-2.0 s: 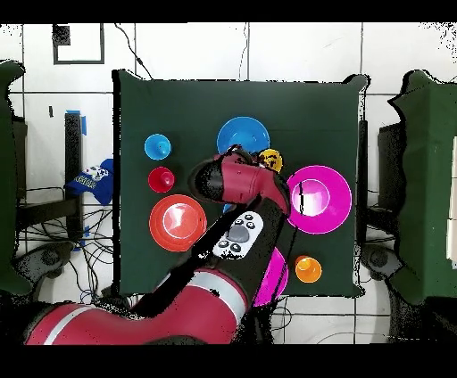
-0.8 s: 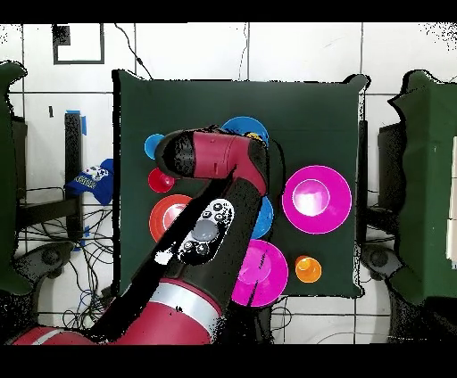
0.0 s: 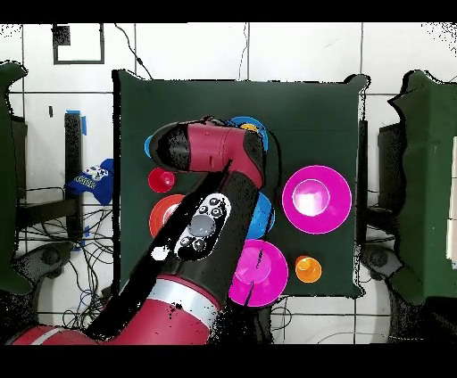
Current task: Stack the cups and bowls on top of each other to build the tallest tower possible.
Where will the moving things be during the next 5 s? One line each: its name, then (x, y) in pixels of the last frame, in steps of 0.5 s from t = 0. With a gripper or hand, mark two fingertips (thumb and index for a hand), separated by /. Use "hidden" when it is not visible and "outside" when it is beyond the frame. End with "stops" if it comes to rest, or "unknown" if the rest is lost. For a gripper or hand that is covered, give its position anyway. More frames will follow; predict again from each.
gripper: (237, 129)/(237, 129) (232, 132)/(232, 132) (233, 133)/(233, 133) (233, 130)/(233, 130) (232, 136)/(232, 136) (234, 133)/(234, 133) (232, 132)/(232, 132) (225, 128)/(237, 135) (222, 134)/(234, 141) (210, 129)/(222, 135) (192, 127)/(206, 134)

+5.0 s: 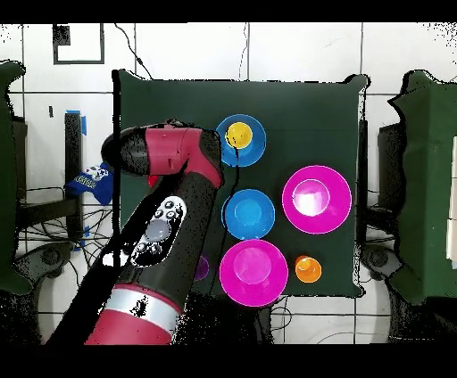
gripper: (196, 127)/(209, 133) (171, 131)/(184, 139) (172, 140)/(183, 150) (181, 148)/(191, 158) (179, 149)/(190, 159) (174, 155)/(185, 165) (175, 160)/(186, 169) (187, 159)/(198, 169) (197, 161)/(208, 171) (205, 165)/(215, 175) (215, 171)/(225, 180)

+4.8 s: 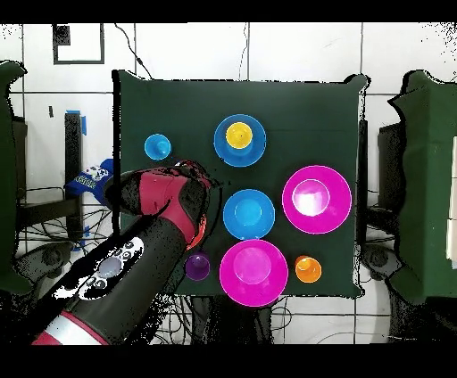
blue bowl: (248, 215) (248, 215) (248, 215) (248, 215) (248, 215) (250, 212) (251, 209) (241, 215) (234, 202) (234, 170) (232, 143)
human hand: outside outside outside outside outside outside outside outside outside (70, 109)/(68, 119) (81, 165)/(78, 177)
gripper: (211, 169)/(221, 179) (221, 170)/(230, 179) (235, 170)/(245, 179) (245, 173)/(254, 183) (243, 181)/(251, 191) (237, 187)/(240, 191) (237, 189)/(237, 189) (227, 197)/(227, 197) (218, 181)/(218, 181) (216, 155)/(216, 155) (209, 124)/(209, 124)

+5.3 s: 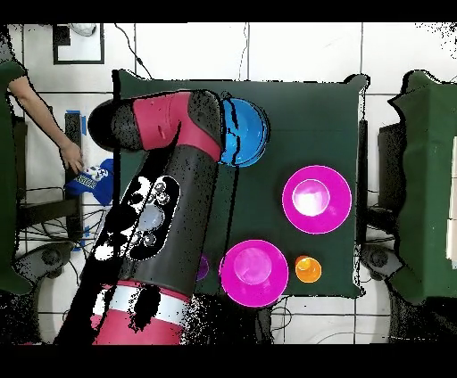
blue bowl: (233, 132) (237, 125) (238, 126) (237, 131) (239, 134) (243, 135) (243, 127) (240, 115) (240, 114) (243, 125) (244, 128)
blue printed cloth: (94, 182) (95, 157) hidden hidden hidden hidden hidden hidden hidden hidden hidden
human hand: (84, 166)/(80, 173) (88, 137)/(86, 143) outside outside outside outside outside outside outside outside outside
gripper: (210, 109)/(210, 109) (218, 99)/(218, 99) (219, 105)/(219, 105) (217, 111)/(217, 111) (218, 119)/(218, 119) (222, 120)/(222, 120) (222, 110)/(222, 110) (216, 98)/(216, 98) (218, 100)/(218, 100) (220, 110)/(220, 110) (221, 113)/(221, 113)

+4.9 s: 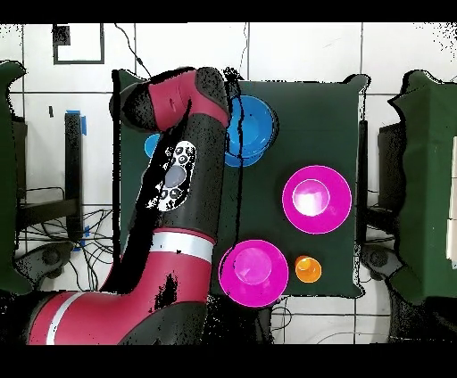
blue bowl: (243, 126) (245, 136) (246, 140) (242, 131) (240, 128) (239, 128) (238, 129) (238, 129) (239, 130) (238, 133) (238, 139)
gripper: (220, 111)/(220, 111) (223, 120)/(223, 120) (224, 127)/(224, 127) (219, 117)/(219, 117) (217, 113)/(217, 113) (216, 113)/(216, 113) (215, 114)/(215, 114) (214, 115)/(214, 115) (215, 116)/(215, 116) (214, 118)/(214, 118) (215, 126)/(215, 126)

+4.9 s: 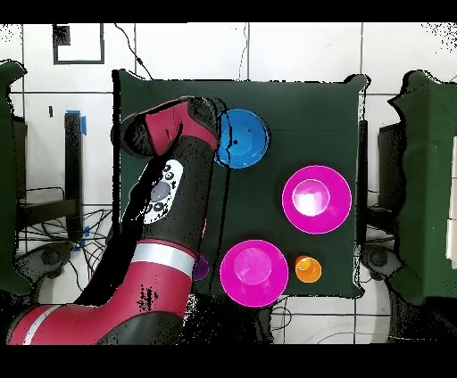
gripper: (215, 124)/(215, 124) (219, 130)/(219, 130) (221, 130)/(221, 130) (217, 125)/(217, 125) (214, 124)/(214, 124) (215, 123)/(215, 123) (220, 119)/(220, 120) (213, 116)/(226, 121) (213, 115)/(226, 120) (209, 107)/(222, 113) (192, 95)/(206, 101)

